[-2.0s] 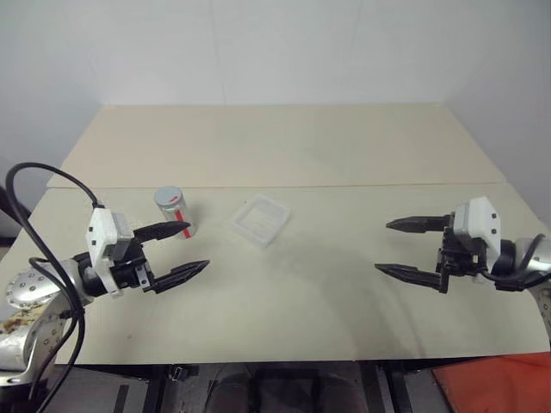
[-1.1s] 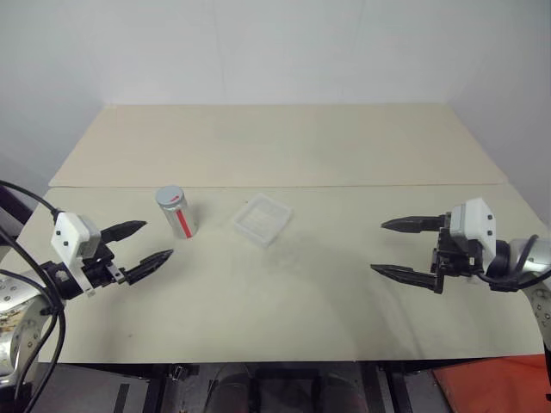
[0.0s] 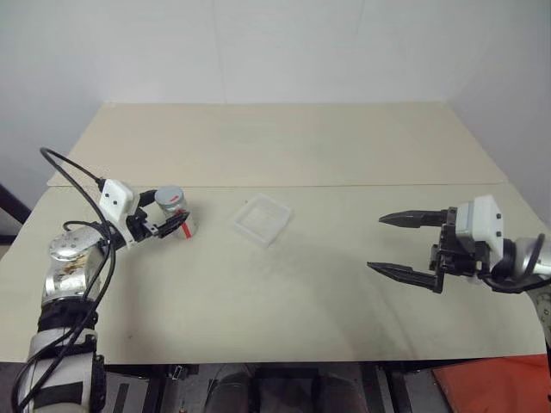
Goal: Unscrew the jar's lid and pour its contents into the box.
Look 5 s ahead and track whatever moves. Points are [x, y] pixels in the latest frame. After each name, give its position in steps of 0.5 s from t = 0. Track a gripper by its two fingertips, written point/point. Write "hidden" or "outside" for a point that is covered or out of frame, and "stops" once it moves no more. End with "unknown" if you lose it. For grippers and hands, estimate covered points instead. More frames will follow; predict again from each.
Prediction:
silver jar with red stripe: [176, 214] [189, 223] [201, 231] [214, 241] [221, 244] [225, 246] [225, 246] [225, 246] [228, 245] [227, 244] [222, 239]
gray lid with red mark: [169, 197] [182, 204] [195, 212] [209, 222] [217, 227] [221, 230] [221, 230] [221, 230] [226, 229] [224, 229] [219, 223]
left gripper: [165, 190]/[189, 213] [183, 200]/[203, 224] [201, 211]/[217, 236] [203, 221]/[216, 250] [195, 225]/[207, 257] [183, 231]/[201, 262] [192, 235]/[218, 257] [200, 240]/[236, 253] [213, 240]/[254, 246] [211, 234]/[251, 239] [207, 227]/[234, 231]
right gripper: [378, 220]/[367, 263] [380, 221]/[368, 265] [382, 221]/[369, 266] [379, 222]/[367, 268] [375, 225]/[364, 271] [369, 227]/[359, 273] [364, 225]/[354, 270] [358, 222]/[348, 266] [356, 219]/[346, 264] [360, 219]/[350, 263] [362, 220]/[351, 263]

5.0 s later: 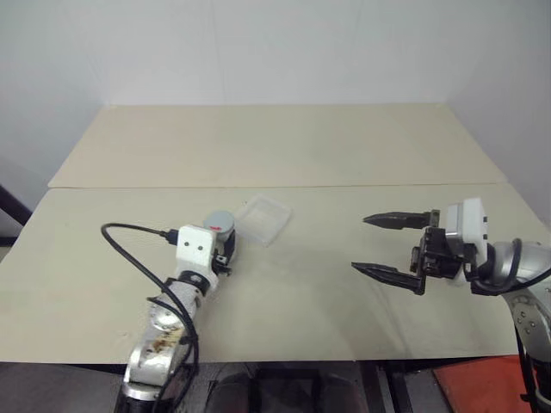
silver jar with red stripe: [222, 239] [203, 220] [253, 221] [275, 223] [274, 223] [277, 226] [275, 230] [256, 220] [267, 215] [265, 213] [256, 218]
gray lid with red mark: [219, 223] [195, 200] [249, 201] [272, 204] [272, 204] [275, 207] [273, 211] [253, 201] [266, 195] [263, 193] [254, 198]
left gripper: [207, 227]/[234, 231] [203, 206]/[220, 221] [256, 207]/[267, 226] [279, 208]/[287, 230] [278, 208]/[286, 231] [281, 211]/[288, 236] [280, 215]/[285, 242] [260, 206]/[266, 228] [272, 199]/[277, 222] [269, 197]/[275, 220] [261, 201]/[267, 223]
right gripper: [362, 220]/[351, 263] [346, 196]/[335, 242] [297, 179]/[281, 218] [274, 174]/[256, 210] [269, 182]/[253, 214] [265, 193]/[261, 223] [269, 192]/[276, 229] [287, 167]/[285, 209] [257, 165]/[237, 202] [259, 169]/[241, 203] [291, 162]/[272, 195]

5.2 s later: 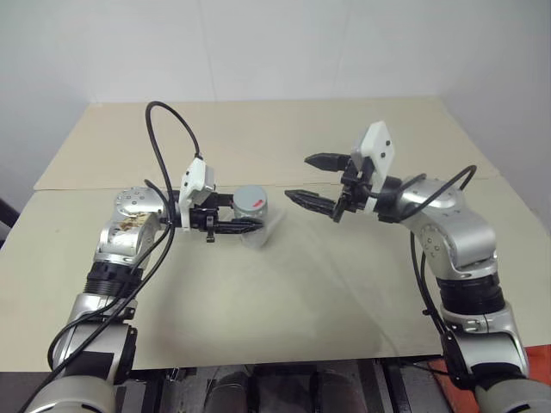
silver jar with red stripe: [252, 219] [264, 212] [255, 212] [258, 212] [261, 209] [260, 208] [256, 211] [256, 212] [257, 212] [256, 215] [242, 210]
gray lid with red mark: [250, 200] [263, 191] [253, 192] [255, 191] [259, 188] [258, 188] [253, 190] [254, 191] [255, 191] [264, 177] [300, 173]
left gripper: [257, 202]/[264, 225] [270, 196]/[276, 219] [261, 196]/[267, 218] [262, 195]/[271, 216] [266, 194]/[273, 216] [266, 193]/[272, 215] [261, 195]/[269, 217] [261, 196]/[269, 218] [263, 196]/[270, 218] [261, 201]/[268, 222] [247, 196]/[255, 217]
right gripper: [304, 160]/[284, 192] [261, 162]/[244, 201] [282, 163]/[263, 197] [282, 163]/[264, 201] [260, 162]/[241, 198] [263, 165]/[246, 199] [279, 171]/[263, 207] [273, 175]/[259, 207] [260, 177]/[248, 205] [261, 164]/[249, 189] [298, 161]/[284, 183]

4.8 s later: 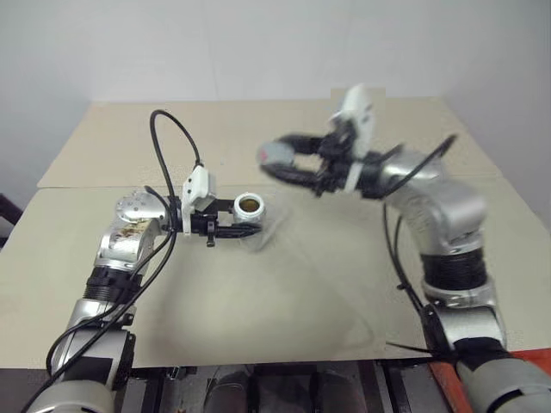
silver jar with red stripe: [251, 221] [227, 193] [221, 164] [215, 130] [250, 170] [243, 158] [215, 136] [203, 153] [263, 162] [268, 163] [236, 144]
gray lid with red mark: [276, 155] [335, 201] [334, 224] [335, 233] stops
left gripper: [257, 207]/[263, 229] [232, 179]/[243, 200] [226, 157]/[235, 161] [221, 131]/[226, 114] [258, 177]/[266, 174] [245, 160]/[257, 161] [203, 128]/[226, 135] [191, 147]/[214, 155] [272, 171]/[278, 167] [276, 173]/[283, 169] [237, 145]/[251, 141]
right gripper: [272, 142]/[260, 167] [336, 190]/[320, 207] [336, 205]/[321, 227] [337, 203]/[322, 231] [334, 198]/[319, 226] [331, 193]/[316, 221] [331, 195]/[315, 222] [331, 195]/[316, 223] [333, 188]/[315, 216] [332, 182]/[313, 210] [333, 182]/[314, 209]

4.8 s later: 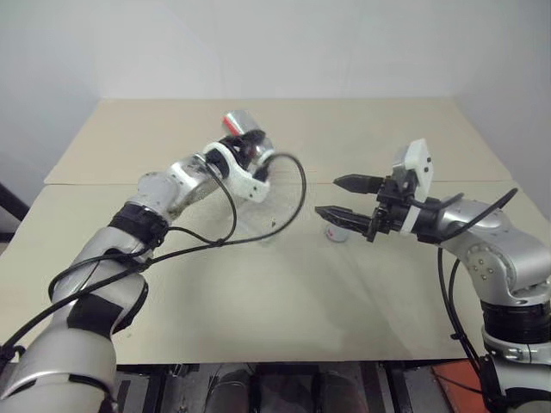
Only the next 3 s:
silver jar with red stripe: [249, 139] [217, 153] [214, 173] [210, 193] [208, 205] stops
left gripper: [256, 146]/[265, 134] [208, 142]/[231, 151] [192, 165]/[218, 179] [175, 188]/[206, 206] [178, 208]/[206, 234] [196, 219]/[217, 253] [196, 222]/[217, 256]
right gripper: [333, 182]/[314, 208] [332, 182]/[314, 211] [335, 190]/[317, 219] [337, 198]/[320, 227] [351, 206]/[335, 236] [375, 213]/[360, 243] [381, 213]/[366, 245]

